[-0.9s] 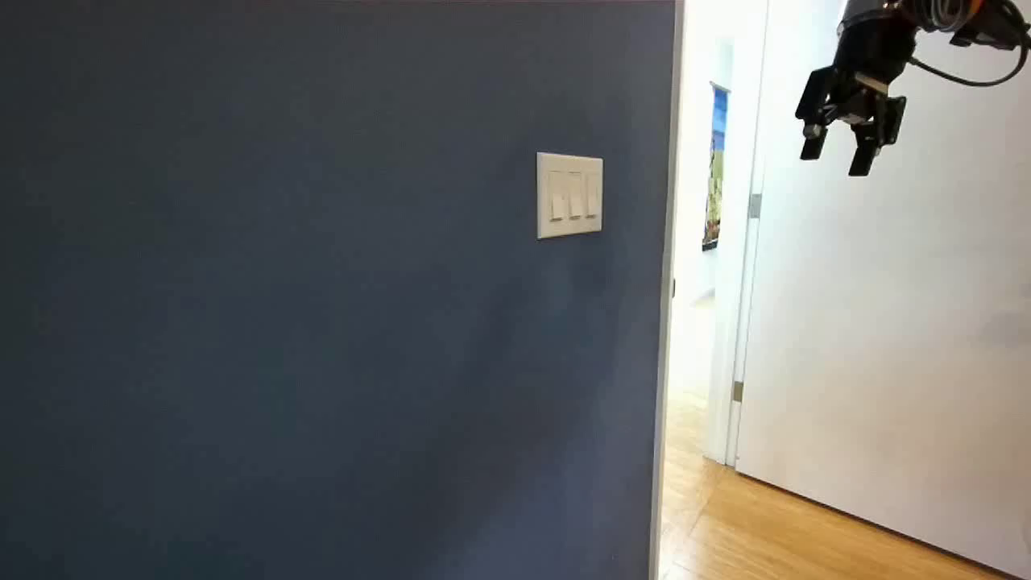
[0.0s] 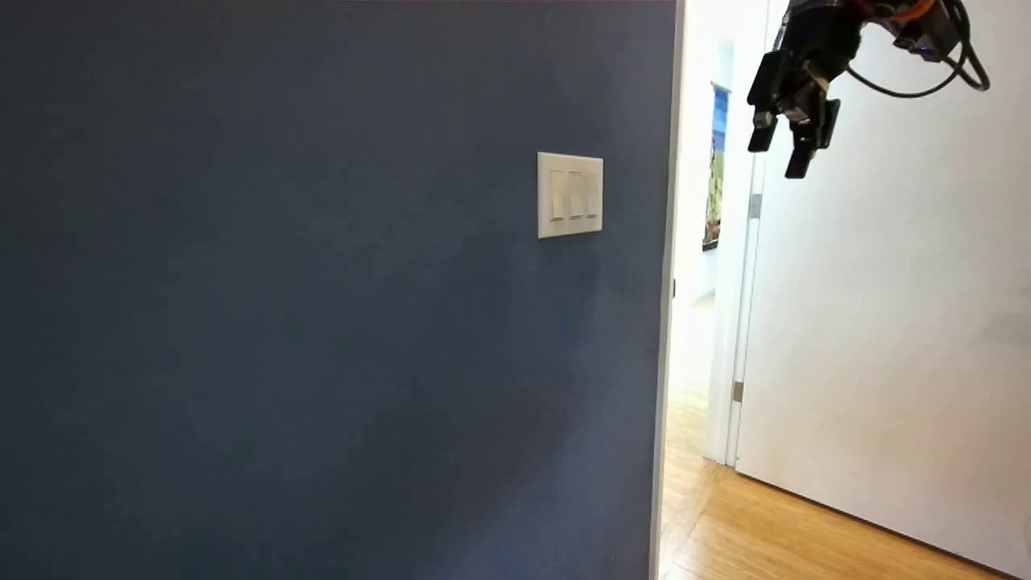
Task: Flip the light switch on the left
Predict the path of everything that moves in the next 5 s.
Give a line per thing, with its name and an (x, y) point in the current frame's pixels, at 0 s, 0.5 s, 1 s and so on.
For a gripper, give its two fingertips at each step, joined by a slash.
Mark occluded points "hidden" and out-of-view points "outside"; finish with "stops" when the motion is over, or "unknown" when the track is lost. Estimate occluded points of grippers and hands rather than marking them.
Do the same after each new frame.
gripper: (792, 178)/(757, 154) (710, 179)/(677, 135) (656, 210)/(624, 161) (655, 210)/(623, 160) (630, 213)/(603, 156) (606, 236)/(585, 177) (588, 243)/(569, 184) (583, 249)/(565, 191) stops

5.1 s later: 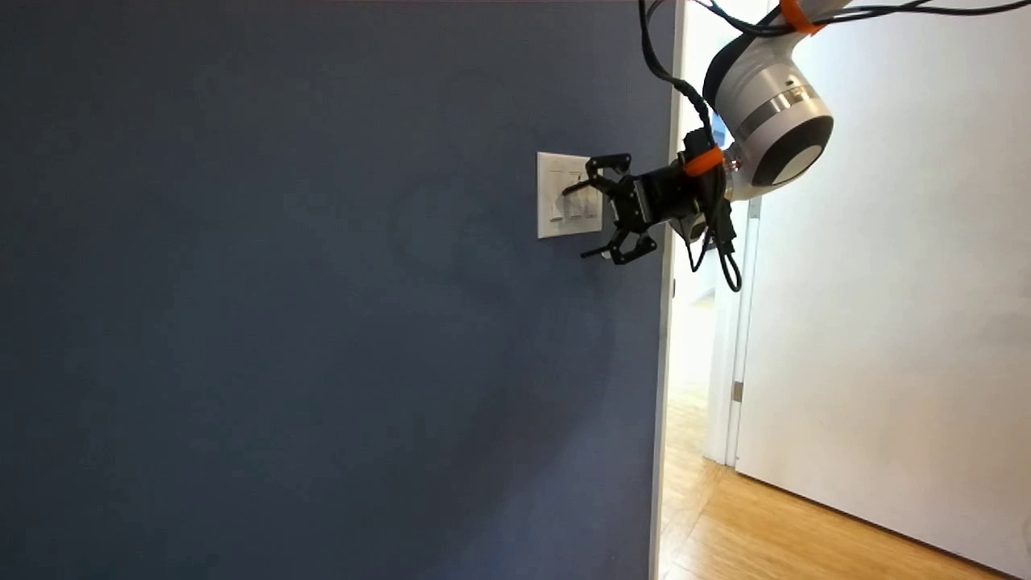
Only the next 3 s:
gripper: (579, 255)/(560, 196) (580, 256)/(561, 198) (583, 263)/(564, 206) (585, 252)/(565, 194) (636, 233)/(593, 183) (710, 167)/(645, 131) (792, 115)/(732, 95)

